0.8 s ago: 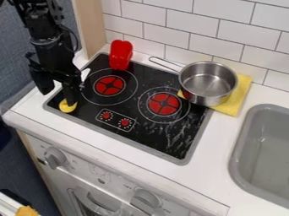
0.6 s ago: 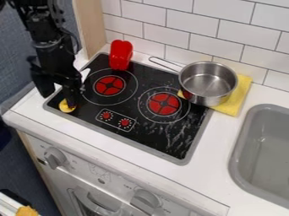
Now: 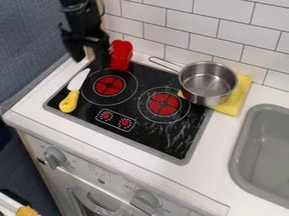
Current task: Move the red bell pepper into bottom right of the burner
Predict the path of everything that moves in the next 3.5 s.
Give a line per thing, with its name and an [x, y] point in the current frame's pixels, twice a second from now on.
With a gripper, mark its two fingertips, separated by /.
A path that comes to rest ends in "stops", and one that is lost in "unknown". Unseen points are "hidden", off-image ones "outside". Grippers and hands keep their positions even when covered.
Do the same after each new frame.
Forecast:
red bell pepper: [121, 55] [120, 54] [120, 53] [119, 57] [125, 78] [145, 125] [156, 139] [159, 141]
black robot gripper: [79, 61]/[105, 67] [100, 56]/[124, 62] [104, 58]/[127, 63] [105, 64]/[129, 70] [108, 87]/[136, 95] [125, 133]/[153, 148] [136, 145]/[164, 161] [133, 137]/[165, 154]

